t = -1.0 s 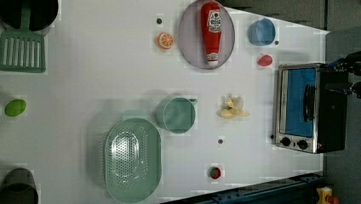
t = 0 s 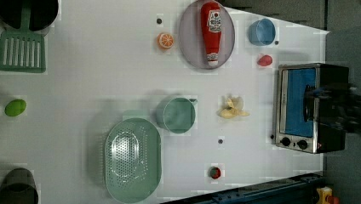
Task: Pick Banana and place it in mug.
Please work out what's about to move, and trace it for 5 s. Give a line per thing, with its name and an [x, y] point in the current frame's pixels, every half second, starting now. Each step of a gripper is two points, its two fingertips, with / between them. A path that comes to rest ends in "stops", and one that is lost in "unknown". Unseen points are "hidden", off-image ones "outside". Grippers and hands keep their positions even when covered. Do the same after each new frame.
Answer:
peeled toy banana: [233, 108] [233, 108] [233, 108] [232, 109] [235, 104] [249, 102] [263, 101] [266, 102] [238, 108] [210, 114] [190, 117]
black robot gripper: [306, 95]/[314, 120] [267, 100]/[278, 118] [229, 106]/[245, 117] [219, 110]/[232, 119] [228, 105]/[236, 108] [241, 105]/[250, 109] [254, 106]/[265, 109] [256, 108]/[267, 111] [228, 113]/[238, 115] [201, 119]/[208, 120] [194, 117]/[203, 120]

